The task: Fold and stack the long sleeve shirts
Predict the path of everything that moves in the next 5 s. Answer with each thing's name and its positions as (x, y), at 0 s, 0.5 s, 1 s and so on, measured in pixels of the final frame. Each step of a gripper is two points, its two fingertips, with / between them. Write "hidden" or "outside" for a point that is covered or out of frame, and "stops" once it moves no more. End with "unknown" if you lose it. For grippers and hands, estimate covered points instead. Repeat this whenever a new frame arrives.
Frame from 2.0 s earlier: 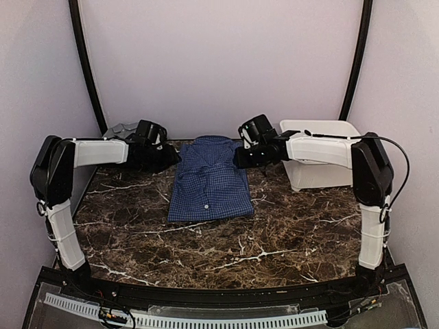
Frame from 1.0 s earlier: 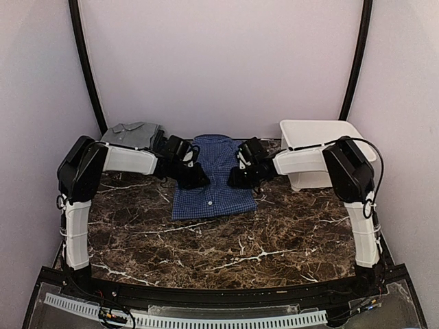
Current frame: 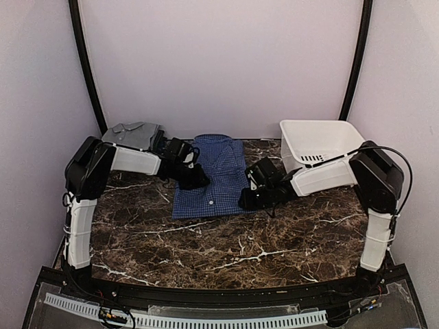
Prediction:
blue checked shirt: (213, 178) (214, 185) stops
robot's left gripper: (205, 185)/(210, 183) (202, 190)/(208, 188) (186, 174)/(193, 171) (188, 192)/(191, 190) (186, 189)/(190, 187) (187, 186)/(191, 184) (185, 177)/(191, 175) (202, 182)/(207, 180) (217, 203)/(221, 201) stops
robot's right gripper: (239, 204)/(248, 204) (248, 219)/(258, 219) (221, 196)/(228, 197) (220, 201)/(224, 202) (217, 197)/(221, 198) (213, 201)/(218, 202) (217, 184)/(220, 185) (219, 183)/(222, 184) (225, 169)/(232, 170) (239, 172)/(248, 172) (240, 178)/(251, 177)

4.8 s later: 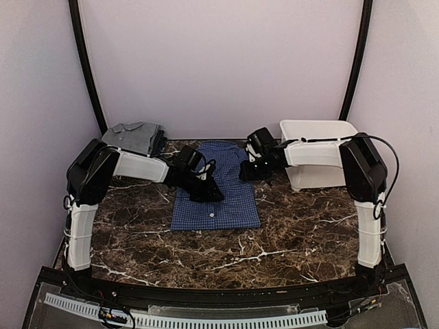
robot's left gripper: (219, 200)/(222, 198) (219, 200)/(222, 198) (219, 200)/(222, 199) (219, 199)/(223, 198) (219, 181)/(227, 179) (183, 196)/(190, 193) (171, 219)/(178, 216) (166, 230)/(173, 228) (167, 231)/(173, 229) (170, 231)/(176, 229) (176, 230)/(177, 230)
robot's right gripper: (240, 177)/(251, 176) (238, 180)/(248, 180) (246, 177)/(246, 177) (248, 176)/(251, 176) (246, 165)/(256, 164) (248, 205)/(254, 204) (254, 222)/(260, 221) (255, 226)/(261, 226) (255, 225)/(261, 225) (253, 226)/(259, 227) (255, 227)/(257, 228)

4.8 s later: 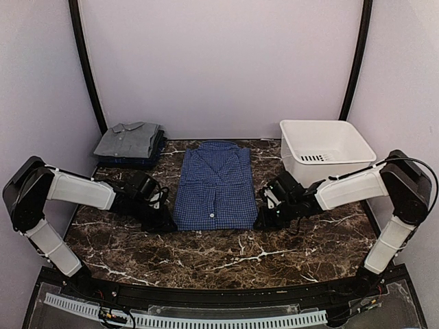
blue checked shirt: (215, 187) (216, 193) (217, 199) (216, 193) (219, 184) (215, 214) (217, 215) (220, 213) (222, 212) (223, 213) (222, 216)
robot's left gripper: (173, 230)/(177, 229) (176, 231)/(177, 231) (169, 233)/(170, 233) (175, 188)/(175, 188) (193, 175)/(193, 174) (183, 194)/(183, 194) (180, 189)/(180, 189) (183, 183)/(192, 178) (177, 189)/(185, 185) (181, 215)/(187, 213) (179, 228)/(184, 227)
robot's right gripper: (254, 227)/(258, 227) (257, 226)/(257, 226) (262, 233)/(262, 233) (254, 180)/(254, 180) (247, 170)/(247, 170) (249, 194)/(249, 194) (258, 188)/(258, 188) (263, 190)/(272, 190) (223, 176)/(236, 174) (217, 193)/(228, 191) (206, 200)/(217, 197)

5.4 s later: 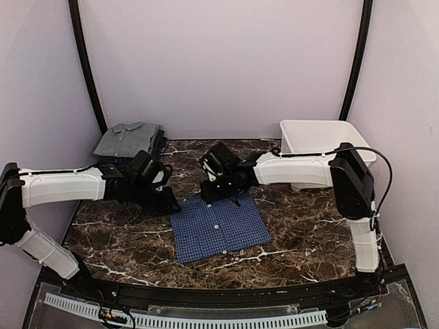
blue checked shirt: (218, 225) (218, 225) (219, 225) (219, 224) (219, 224) (219, 224) (219, 224) (219, 224) (220, 224) (219, 222) (208, 218)
robot's left gripper: (175, 212)/(181, 210) (180, 209)/(183, 208) (181, 205)/(184, 204) (174, 190)/(182, 188) (160, 209)/(172, 204) (159, 221)/(171, 216) (164, 229)/(176, 223) (165, 232)/(177, 227) (178, 233)/(182, 231) (181, 227)/(181, 227) (172, 212)/(173, 212)
robot's right gripper: (203, 197)/(215, 193) (226, 190)/(231, 189) (236, 195)/(243, 194) (240, 185)/(251, 185) (249, 171)/(268, 171) (260, 171)/(285, 172) (258, 186)/(280, 185) (253, 197)/(271, 195) (251, 206)/(268, 203) (248, 211)/(265, 208) (239, 218)/(251, 216)

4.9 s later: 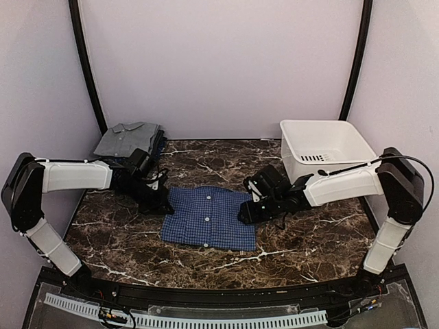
blue checked shirt: (209, 218) (202, 215) (188, 201) (171, 185) (171, 184) (172, 184) (186, 193) (205, 208) (205, 208) (206, 209) (213, 211)
robot's left gripper: (172, 213)/(173, 213) (168, 209)/(168, 209) (170, 177)/(171, 176) (177, 161)/(178, 161) (187, 157)/(187, 157) (188, 159)/(188, 159) (229, 186)/(235, 184) (203, 181)/(217, 177) (160, 202)/(173, 197) (165, 209)/(174, 205) (182, 215)/(184, 214)
robot's right gripper: (238, 218)/(251, 216) (244, 220)/(250, 219) (219, 218)/(223, 217) (173, 208)/(178, 208) (160, 207)/(166, 210) (184, 195)/(191, 198) (234, 154)/(249, 158) (242, 188)/(259, 189) (237, 204)/(253, 203) (237, 211)/(249, 210) (250, 211)/(251, 211)

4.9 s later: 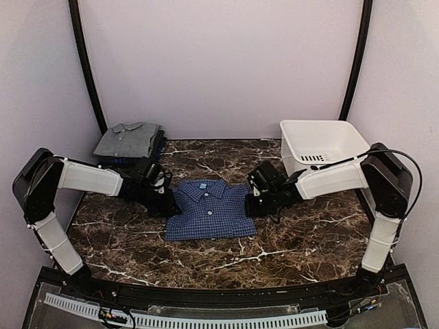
blue checked shirt: (210, 210) (234, 216) (245, 219) stops
stack of folded grey and navy shirts: (130, 145) (130, 145) (130, 145) (130, 145) (130, 145) (130, 145) (130, 145) (130, 145) (130, 160) (142, 174) (150, 183)
robot's left gripper: (179, 214)/(181, 213) (204, 221)/(207, 220) (203, 218)/(213, 215) (181, 192)/(192, 189) (148, 168)/(158, 163) (137, 174)/(142, 166) (138, 172)/(141, 165) (139, 169)/(139, 168) (137, 187)/(137, 186) (152, 211)/(152, 211) (166, 214)/(166, 213)
robot's right gripper: (247, 211)/(248, 211) (275, 219)/(275, 219) (286, 221)/(286, 221) (278, 202)/(295, 203) (271, 174)/(290, 177) (271, 164)/(289, 168) (274, 164)/(292, 167) (273, 167)/(292, 170) (268, 173)/(286, 175) (267, 184)/(284, 185) (266, 188)/(283, 188)

